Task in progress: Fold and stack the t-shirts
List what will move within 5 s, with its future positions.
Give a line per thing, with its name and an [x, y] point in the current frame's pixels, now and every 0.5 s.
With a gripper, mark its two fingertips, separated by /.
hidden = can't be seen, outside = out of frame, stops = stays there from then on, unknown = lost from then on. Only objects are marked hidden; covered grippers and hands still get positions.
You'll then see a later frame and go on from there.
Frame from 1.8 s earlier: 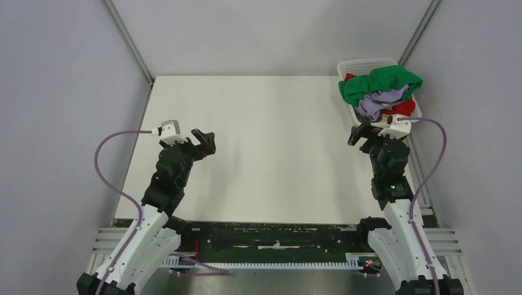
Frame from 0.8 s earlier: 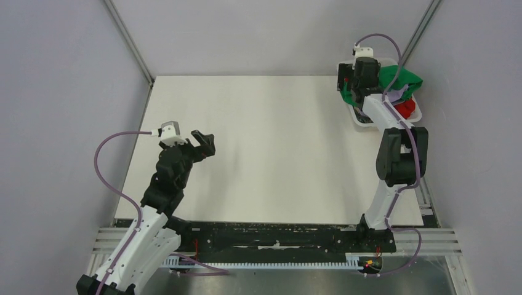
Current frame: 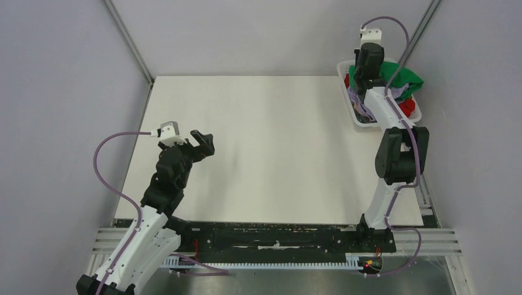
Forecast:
green t-shirt: [383, 78] [362, 50] [317, 48] [266, 87] [254, 129] [265, 138] [274, 146] [274, 146] [274, 146] [262, 140] [249, 134]
lavender t-shirt: [377, 99] [363, 97] [351, 100] stops
robot's left gripper: [189, 141]/[210, 134] [189, 140]/[210, 134] [188, 140]/[209, 133] [184, 141]/[204, 134] [190, 147]/[209, 139] [223, 166]/[239, 162] [230, 169]/[244, 166] [241, 169]/[244, 168] [238, 164]/[238, 164] [219, 154]/[219, 154] [177, 102]/[177, 102]
robot's right gripper: [371, 60]/[371, 60] outside outside [261, 25]/[261, 24] [284, 107]/[285, 106] [320, 129]/[344, 129] [313, 144]/[335, 141] [313, 145]/[335, 142] [307, 159]/[329, 154] [318, 152]/[318, 152] [327, 114]/[327, 114]

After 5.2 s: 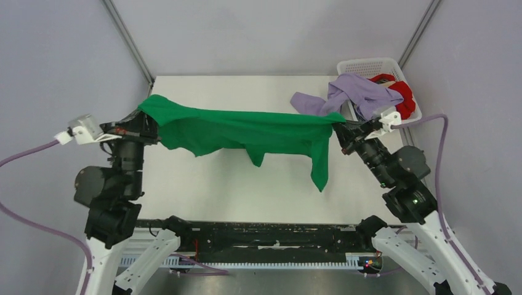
green t-shirt: [243, 132] [231, 152] [236, 160] [241, 168] [243, 170] [243, 169] [246, 143] [246, 143] [246, 141] [253, 142] [258, 145]
robot's left gripper: [152, 98]/[152, 98] [77, 100]/[77, 100] [183, 60]/[184, 60] [193, 97]/[213, 91] [218, 147]/[235, 139] [223, 150]/[238, 140] [221, 120]/[237, 111] [228, 141]/[245, 134] [222, 152]/[237, 142] [216, 154]/[231, 143] [205, 147]/[223, 136]
robot's right gripper: [332, 117]/[332, 117] [333, 133]/[333, 132] [315, 128]/[315, 128] [314, 127]/[337, 125] [292, 161]/[311, 153] [284, 168]/[303, 163] [293, 132]/[313, 133] [291, 159]/[312, 151] [302, 167]/[323, 160] [342, 164]/[365, 169] [340, 151]/[363, 156]

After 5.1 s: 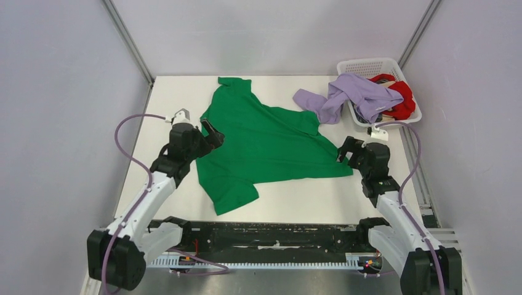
green t-shirt: [259, 146] [259, 146] [259, 146] [259, 146] [259, 146] [259, 146] [259, 144] [259, 143] [258, 139] [256, 129] [248, 122]
robot's left gripper: [205, 145]/[223, 135] [211, 183]/[233, 177] [212, 189]/[234, 182] [207, 206]/[230, 198] [213, 210]/[230, 205] [224, 208]/[224, 208] [221, 195]/[221, 195] [217, 183]/[217, 183] [212, 182]/[212, 182] [205, 162]/[205, 162] [152, 94]/[152, 94]
robot's right gripper: [339, 149]/[362, 154] [336, 155]/[358, 159] [338, 155]/[360, 159] [339, 154]/[362, 158] [340, 154]/[363, 158] [340, 154]/[363, 159] [342, 153]/[364, 157] [337, 165]/[360, 169] [338, 168]/[355, 172] [338, 158]/[338, 158] [366, 93]/[366, 93]

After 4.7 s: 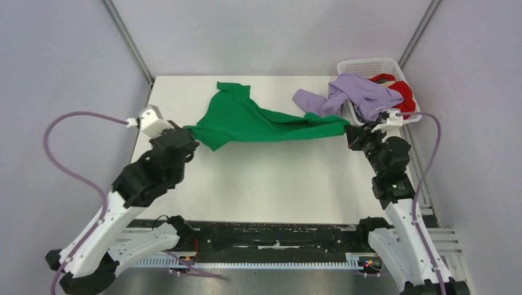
green t-shirt: [255, 120] [241, 124] [253, 152] [266, 167] [261, 163] [258, 156] [257, 154] stops
robot's left gripper: [188, 130]/[188, 130] [112, 64]/[112, 64] [54, 63]/[54, 63] [167, 68]/[167, 68] [191, 91]/[191, 91] [191, 74]/[197, 73] [195, 83]/[215, 79] [207, 105]/[225, 96] [213, 109]/[228, 99] [218, 103]/[232, 92] [220, 102]/[233, 91]
robot's right gripper: [346, 125]/[347, 125] [390, 77]/[390, 77] [429, 103]/[429, 103] [366, 101]/[366, 101] [326, 120]/[327, 120] [318, 95]/[319, 95] [309, 86]/[331, 87] [287, 106]/[307, 102] [288, 113]/[308, 110] stops

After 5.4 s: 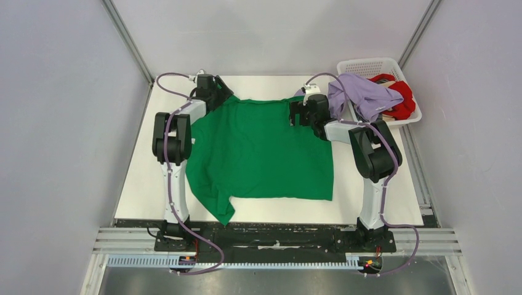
robot's left gripper: [222, 102]/[233, 93] [222, 103]/[231, 95] [222, 102]/[229, 96] [224, 101]/[228, 98] [226, 97]/[227, 96] [227, 97]/[227, 97] [231, 83]/[231, 83] [238, 80]/[251, 72] [227, 83]/[244, 75] [209, 167]/[228, 156] [207, 189]/[223, 175]
robot's right gripper: [291, 117]/[311, 114] [292, 120]/[311, 117] [293, 120]/[312, 117] [294, 120]/[313, 118] [294, 120]/[314, 117] [295, 120]/[315, 117] [296, 119]/[315, 117] [296, 119]/[316, 117] [295, 121]/[315, 118] [290, 168]/[309, 161] [290, 185]/[308, 178]

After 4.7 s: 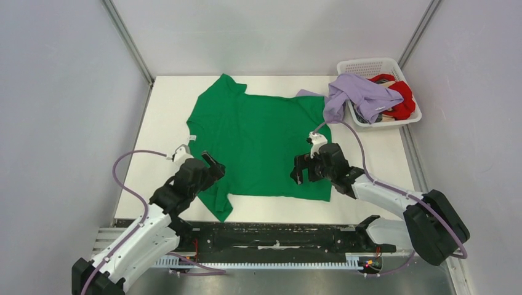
robot's left gripper: [206, 179]/[223, 166] [206, 191]/[222, 177] [196, 189]/[211, 173] [192, 179]/[208, 164] [189, 183]/[206, 167] [191, 208]/[204, 194] [193, 202]/[203, 191] [200, 189]/[201, 189] [205, 189]/[205, 189] [200, 198]/[200, 198] [200, 200]/[200, 200]
robot's right gripper: [290, 175]/[309, 168] [290, 185]/[308, 178] [293, 183]/[311, 176] [296, 179]/[314, 172] [304, 169]/[324, 163] [308, 169]/[329, 165] [309, 169]/[330, 165] [311, 169]/[333, 165] [319, 185]/[339, 182] [317, 197]/[333, 192] [324, 194]/[324, 194]

